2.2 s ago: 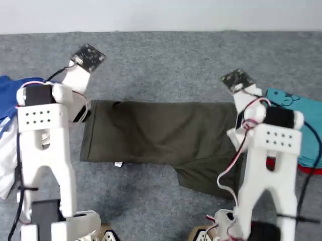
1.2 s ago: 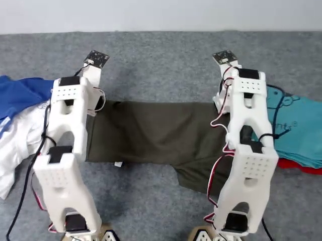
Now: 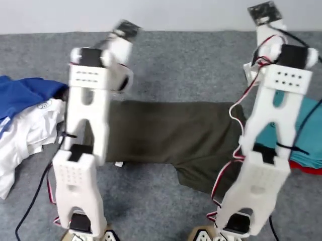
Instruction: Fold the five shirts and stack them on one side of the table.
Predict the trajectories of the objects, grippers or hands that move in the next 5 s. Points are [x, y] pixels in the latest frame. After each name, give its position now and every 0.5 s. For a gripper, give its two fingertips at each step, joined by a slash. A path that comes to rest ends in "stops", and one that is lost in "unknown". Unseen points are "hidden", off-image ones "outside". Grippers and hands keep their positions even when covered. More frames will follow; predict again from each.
olive green shirt: [168, 140] [168, 140] [168, 140] [168, 139] [167, 138] [165, 134] [162, 131] stops
left gripper: [109, 95]/[119, 95] [169, 130]/[175, 136] [202, 168]/[206, 178] [202, 178]/[206, 187] [201, 173]/[203, 176] [199, 153]/[202, 157] [182, 140]/[186, 143] [174, 129]/[180, 134] [172, 129]/[181, 136] [172, 136]/[180, 143] [171, 143]/[179, 151]
right gripper: [260, 88]/[252, 90] [301, 110]/[293, 110] [321, 147]/[314, 144] [319, 152]/[312, 149] stops

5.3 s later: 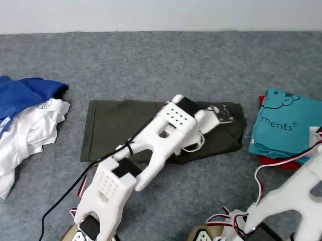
olive green shirt: [162, 131] [162, 131] [162, 131] [162, 131] [162, 131] [163, 131] [144, 128] [156, 128] [176, 128] [182, 128] [186, 128]
left gripper: [171, 147]/[179, 155] [138, 131]/[148, 135] [104, 115]/[116, 115] [79, 127]/[94, 127] [82, 133]/[98, 134] [93, 132]/[97, 133] [69, 121]/[74, 121] [98, 114]/[103, 115] [146, 121]/[150, 124] [177, 121]/[180, 124] [194, 118]/[197, 121]
right gripper: [319, 152]/[312, 149] [315, 156]/[308, 153] [311, 160]/[304, 157] [305, 167]/[298, 164] stops

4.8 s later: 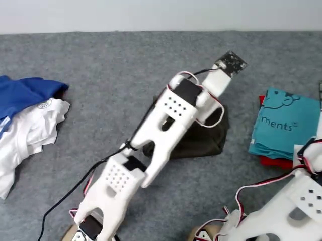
olive green shirt: [185, 128] [186, 128] [185, 129] [187, 129] [191, 133] [189, 133] [189, 133] [189, 136] stops
left gripper: [195, 120]/[198, 124] [192, 114]/[196, 118] [155, 110]/[163, 115] [169, 137]/[175, 143] [187, 156]/[192, 161] [175, 137]/[181, 144] [175, 138]/[182, 144] [204, 160]/[209, 168] [208, 166]/[213, 174] [213, 172]/[217, 180] [207, 171]/[211, 178]

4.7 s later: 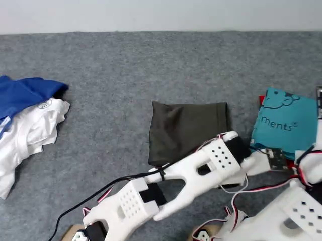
left gripper: [213, 175]/[217, 183] [203, 167]/[208, 175] [204, 163]/[208, 171] [192, 142]/[198, 149] [160, 112]/[167, 117] [138, 106]/[145, 109] [105, 101]/[114, 101] [72, 102]/[81, 100] [40, 105]/[48, 102] [33, 106]/[41, 102] [35, 109]/[43, 106]
right gripper: [305, 172]/[298, 169] [305, 172]/[298, 169] [305, 172]/[298, 169] [305, 172]/[298, 169] [305, 172]/[298, 169] [298, 169]/[291, 167] [262, 155]/[254, 154] [239, 140]/[230, 140] [223, 125]/[215, 126] [216, 117]/[209, 118] [217, 114]/[210, 115]

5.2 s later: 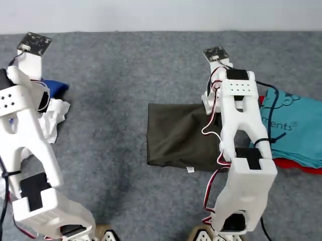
left gripper: [36, 111]/[44, 109] [36, 111]/[44, 109] [37, 113]/[45, 111] [38, 115]/[46, 114] stops
right gripper: [218, 115]/[211, 116] [220, 122]/[213, 123] [217, 138]/[210, 139] [212, 152]/[205, 153] [216, 156]/[209, 156] [224, 161]/[217, 162] [227, 156]/[220, 156] [224, 143]/[217, 144] [222, 131]/[215, 131] [222, 124]/[215, 125] [223, 121]/[216, 122]

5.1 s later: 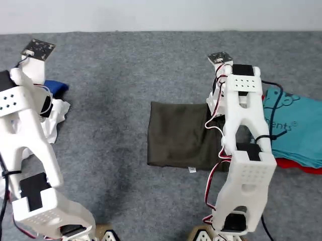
right gripper: [223, 120]/[216, 121] [225, 127]/[218, 128] [227, 135]/[220, 135] [228, 140]/[221, 140] [225, 139]/[218, 139] [227, 152]/[220, 152] [226, 146]/[219, 146] [225, 140]/[218, 141] [222, 138]/[215, 138] [217, 138]/[210, 138] [213, 138]/[206, 138]

